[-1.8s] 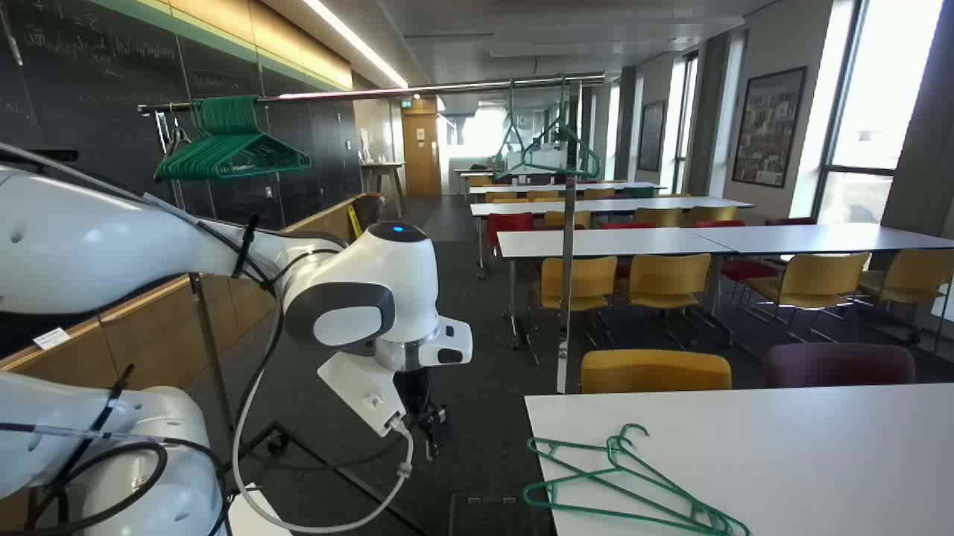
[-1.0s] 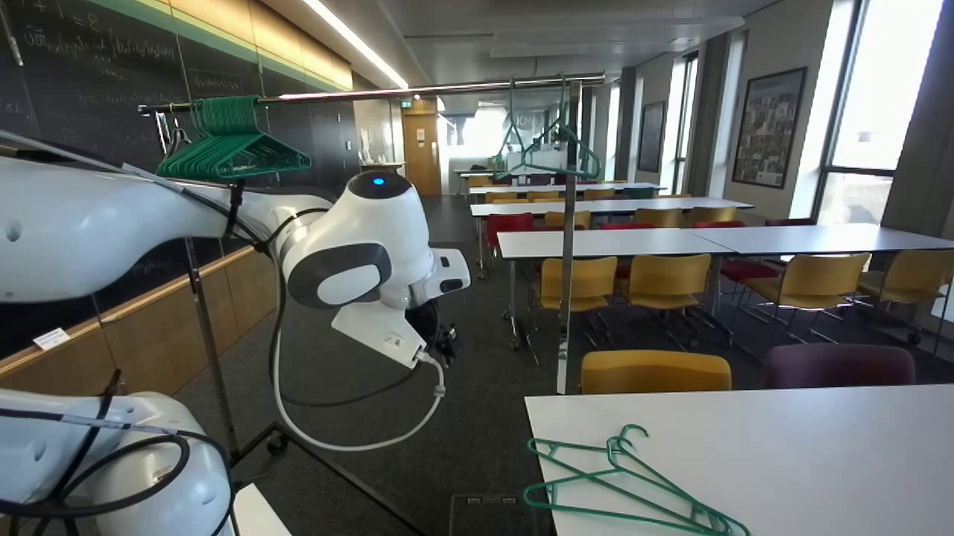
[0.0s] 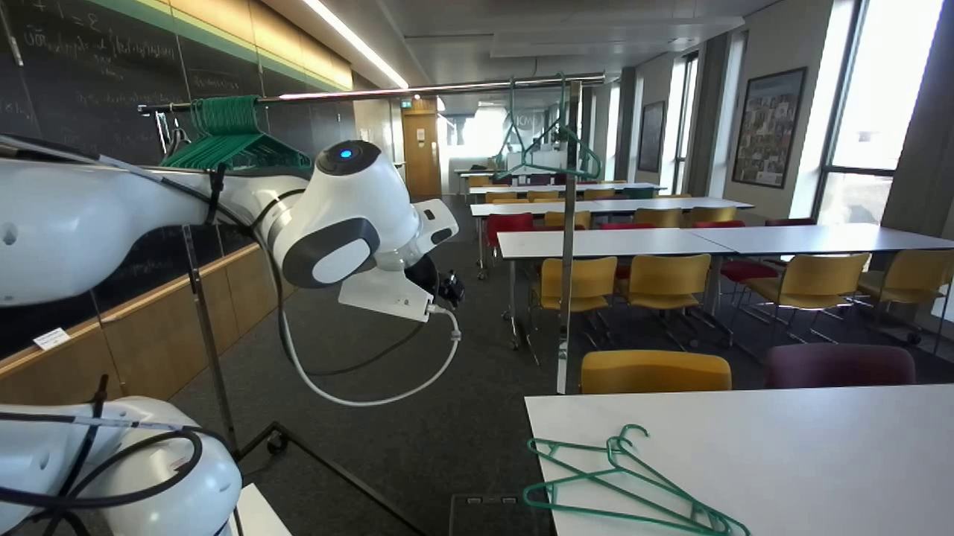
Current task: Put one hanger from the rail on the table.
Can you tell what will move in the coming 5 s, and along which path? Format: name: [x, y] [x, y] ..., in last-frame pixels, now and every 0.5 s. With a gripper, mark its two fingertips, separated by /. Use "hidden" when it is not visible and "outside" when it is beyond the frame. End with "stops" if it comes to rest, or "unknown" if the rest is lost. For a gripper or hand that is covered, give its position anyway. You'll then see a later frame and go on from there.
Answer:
gripper: [455, 305]/[413, 297] [469, 274]/[427, 269] [490, 228]/[451, 224] [494, 211]/[455, 207] [504, 198]/[465, 195] [504, 198]/[466, 194] [498, 193]/[460, 190] [510, 183]/[473, 178] [520, 171]/[485, 168] [515, 171]/[500, 171] [509, 171]/[506, 171]

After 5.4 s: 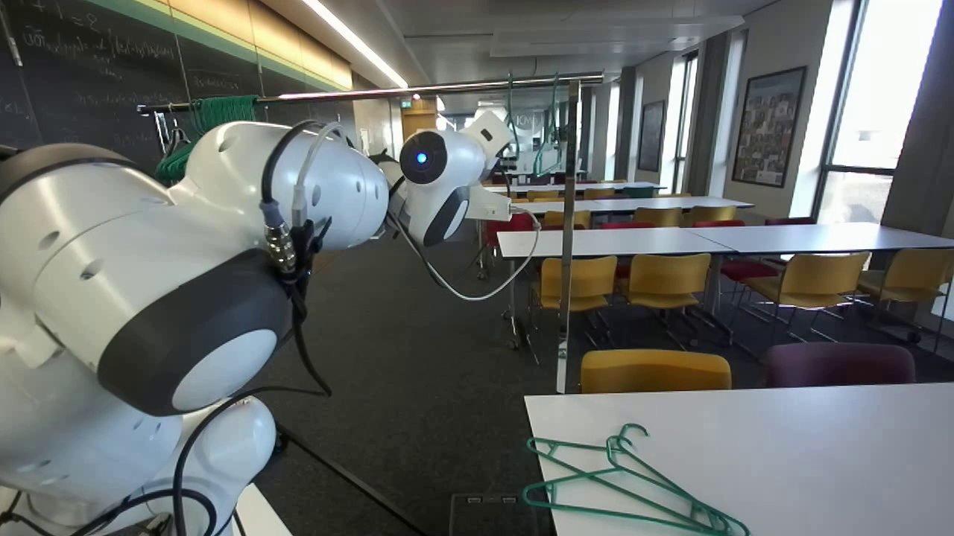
green plastic hanger: [508, 136] [514, 140] [519, 145] [524, 206] [546, 298] [590, 335] [634, 364] [668, 396] [696, 406] [710, 377] [709, 392]
gripper: [502, 163]/[499, 163] [488, 137]/[484, 138] [501, 168]/[497, 168] [507, 222]/[503, 222] [528, 300]/[524, 299] [579, 325]/[574, 325] [617, 324]/[613, 326] [646, 347]/[643, 350] [653, 344]/[651, 347] [665, 320]/[663, 324] [666, 368]/[662, 371]

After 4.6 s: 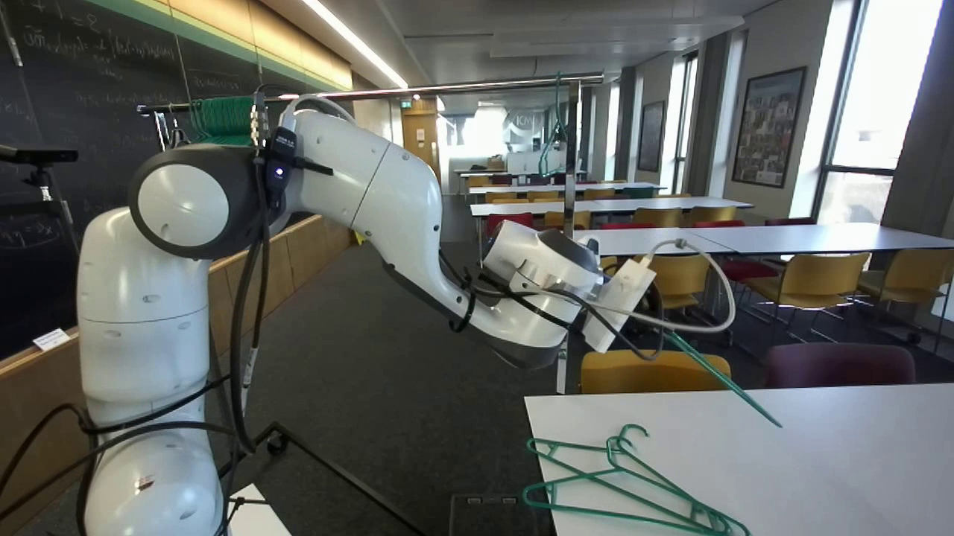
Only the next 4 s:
green plastic hanger: [713, 371] [708, 398] [701, 406] [694, 414] [694, 440] [694, 469] [693, 484] stops
gripper: [668, 329]/[666, 332] [665, 371]/[661, 373] [662, 372]/[659, 375] [650, 383]/[647, 386] [648, 415]/[645, 417] [659, 432]/[634, 448] [639, 450]/[596, 465] [540, 433]/[501, 434] [469, 420]/[438, 406]

